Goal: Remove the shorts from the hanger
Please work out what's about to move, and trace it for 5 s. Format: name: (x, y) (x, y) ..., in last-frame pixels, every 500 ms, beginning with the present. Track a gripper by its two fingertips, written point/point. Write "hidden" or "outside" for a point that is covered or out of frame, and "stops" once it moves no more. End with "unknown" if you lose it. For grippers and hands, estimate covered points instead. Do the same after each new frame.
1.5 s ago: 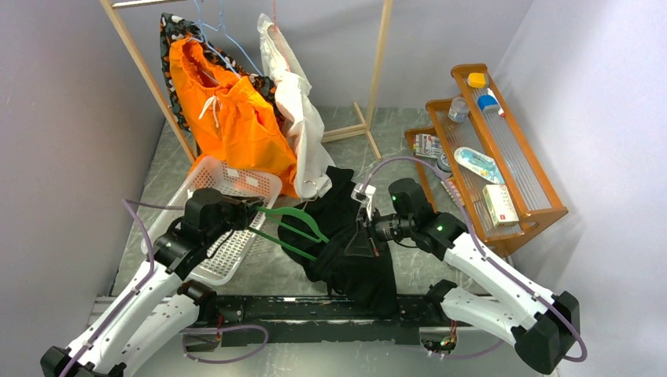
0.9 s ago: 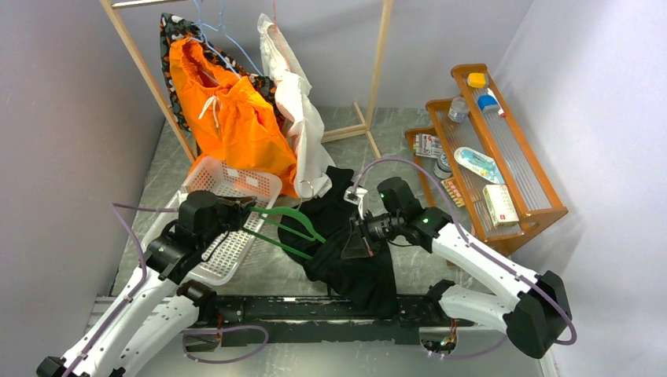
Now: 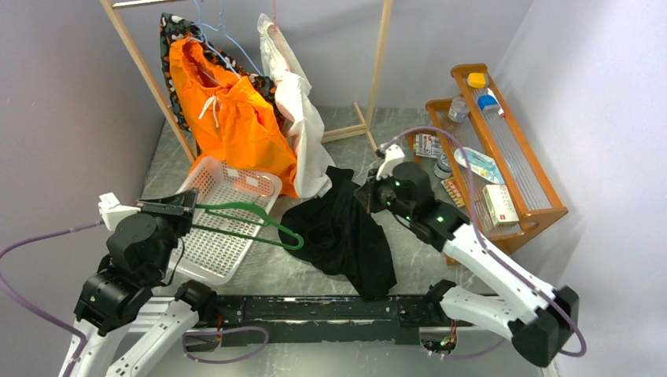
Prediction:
green hanger: (243, 222) (270, 220) (298, 218) (308, 198) (319, 178) (336, 145) (348, 116) (336, 89) (326, 62) (317, 52) (310, 45)
robot's left gripper: (195, 190)/(196, 187) (237, 184)/(238, 182) (255, 174)/(255, 172) (258, 181)/(258, 168) (252, 168)/(262, 154) (260, 173)/(275, 159) (271, 180)/(287, 166) (272, 182)/(288, 169) stops
robot's right gripper: (356, 192)/(356, 192) (353, 204)/(370, 196) (340, 253)/(345, 236) (341, 244)/(341, 244) (359, 230)/(359, 230) (387, 196)/(387, 196) (373, 178)/(373, 178) (370, 132)/(370, 132) (364, 110)/(364, 110) (358, 92)/(358, 92) (350, 93)/(350, 93)

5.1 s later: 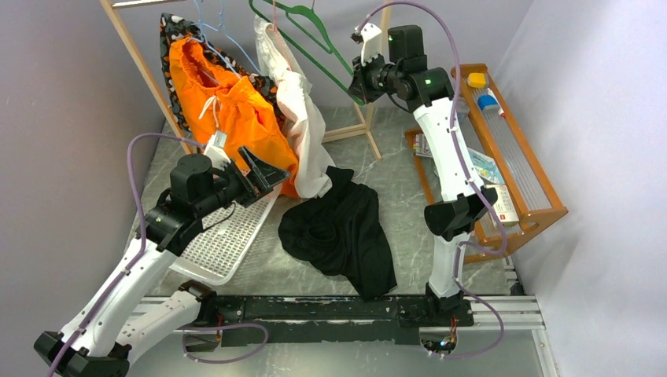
green hanger: (307, 43) (306, 43) (304, 43) (300, 37) (312, 52) (350, 99) (368, 146) (369, 173) stops
robot's left gripper: (273, 187)/(289, 174) (273, 189)/(290, 174) (274, 190)/(291, 175) (274, 190)/(290, 176) (273, 190)/(289, 176) (273, 176)/(290, 171) (337, 117)/(359, 127) (379, 120)/(404, 136) (382, 114)/(396, 123) (393, 120)/(394, 120) (383, 116)/(384, 116)
robot's right gripper: (350, 91)/(350, 91) (352, 92)/(352, 92) (349, 93)/(349, 93) (341, 84)/(341, 84) (338, 87)/(338, 87) (381, 147)/(381, 147) (398, 208)/(398, 208) (392, 219)/(392, 219) (391, 222)/(391, 222) (393, 222)/(393, 222) (397, 216)/(397, 216)

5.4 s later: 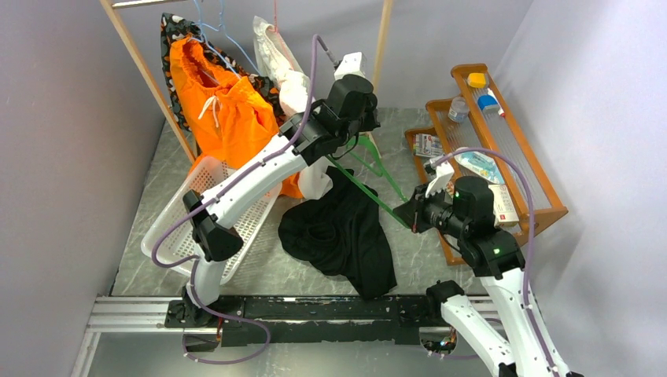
green hanger: (365, 173) (368, 188) (371, 177) (373, 178) (374, 178) (374, 178) (374, 180) (377, 169) (365, 113) (352, 64) (342, 54)
robot's left gripper: (376, 110)/(377, 110) (358, 109)/(389, 104) (349, 92)/(382, 92) (342, 124)/(366, 127) (340, 123)/(368, 124) (343, 121)/(368, 122) (338, 121)/(364, 121) (341, 102)/(369, 100) (285, 115)/(315, 115) (246, 153)/(275, 149) (250, 166)/(278, 160)
robot's right gripper: (395, 210)/(395, 210) (401, 208)/(401, 208) (403, 191)/(403, 191) (407, 193)/(407, 193) (406, 193)/(406, 193) (406, 194)/(406, 194) (408, 195)/(408, 195) (411, 186)/(411, 186) (411, 136)/(411, 136) (387, 85)/(387, 84) (374, 68)/(374, 68)

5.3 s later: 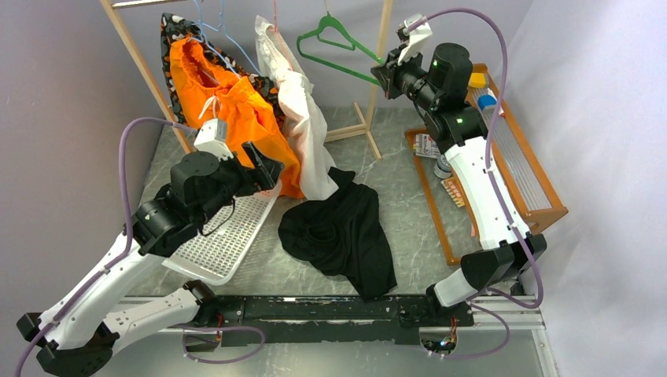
robot's left gripper: (252, 168)/(281, 162) (258, 170)/(286, 165) (260, 170)/(288, 165) (260, 170)/(288, 165) (261, 172)/(289, 166) (258, 197)/(284, 193) (285, 227)/(310, 226) (315, 225)/(340, 236) (329, 219)/(352, 234) (335, 230)/(351, 242) (336, 242)/(338, 243)
robot's right gripper: (372, 68)/(372, 68) (377, 72)/(377, 72) (375, 66)/(375, 66) (375, 66)/(375, 66) (365, 81)/(389, 72) (381, 144)/(409, 139) (364, 225)/(385, 234) (379, 235)/(379, 235) (386, 237)/(387, 237) (383, 233)/(388, 235) (387, 217)/(401, 224)

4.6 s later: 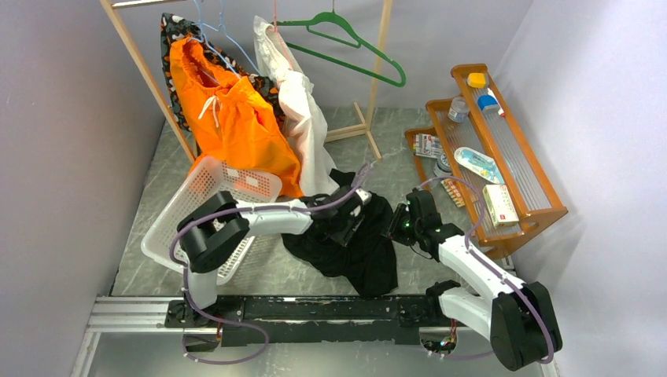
black shorts: (345, 236) (339, 248) (275, 217) (228, 184) (219, 180) (227, 198) (230, 204) stops
robot's left gripper: (339, 234)/(350, 242) (335, 236)/(337, 238) (278, 208)/(281, 208) (204, 158)/(208, 157) (209, 156)/(212, 155) (218, 184)/(220, 183) (233, 185)/(236, 182) (223, 194)/(242, 177) (209, 195)/(233, 178) (201, 202)/(228, 188) (198, 204)/(225, 189)
robot's right gripper: (382, 232)/(388, 234) (388, 215)/(402, 223) (388, 213)/(403, 222) (385, 213)/(399, 223) (380, 212)/(395, 220) (378, 215)/(394, 222) (367, 195)/(382, 201) (360, 170)/(375, 171) (316, 150)/(338, 141) (294, 111)/(319, 103) (284, 92)/(304, 86)

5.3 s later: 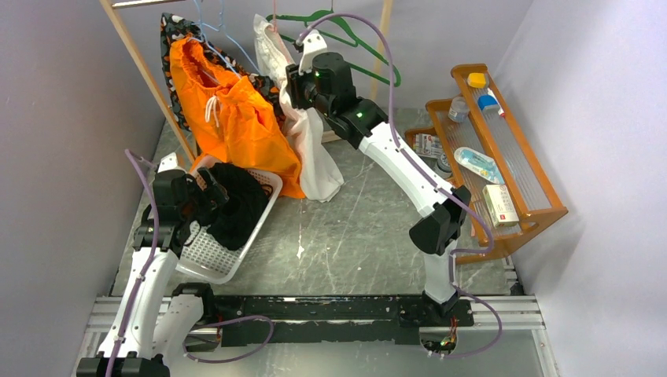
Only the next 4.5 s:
white shorts: (301, 116) (298, 115) (299, 104) (301, 99) (304, 101) (316, 120) (339, 167) (354, 208) (357, 224) (341, 231)
pink hanger: (280, 50) (276, 49) (276, 43) (283, 39) (291, 44) (310, 65) (338, 121) (345, 171) (335, 183) (311, 214)
robot's left gripper: (196, 204)/(223, 190) (194, 207)/(221, 191) (193, 207)/(220, 192) (193, 207)/(221, 192) (194, 208)/(221, 192) (194, 207)/(222, 192) (203, 196)/(230, 184) (240, 195)/(259, 192) (250, 195)/(268, 195) (267, 205)/(284, 207)
robot's right gripper: (287, 88)/(298, 84) (292, 84)/(294, 83) (289, 82)/(291, 81) (295, 80)/(298, 79) (299, 78)/(302, 77) (322, 96)/(325, 95) (363, 171)/(366, 170) (381, 212)/(383, 210) (377, 219)/(379, 217) (352, 237)/(353, 235)

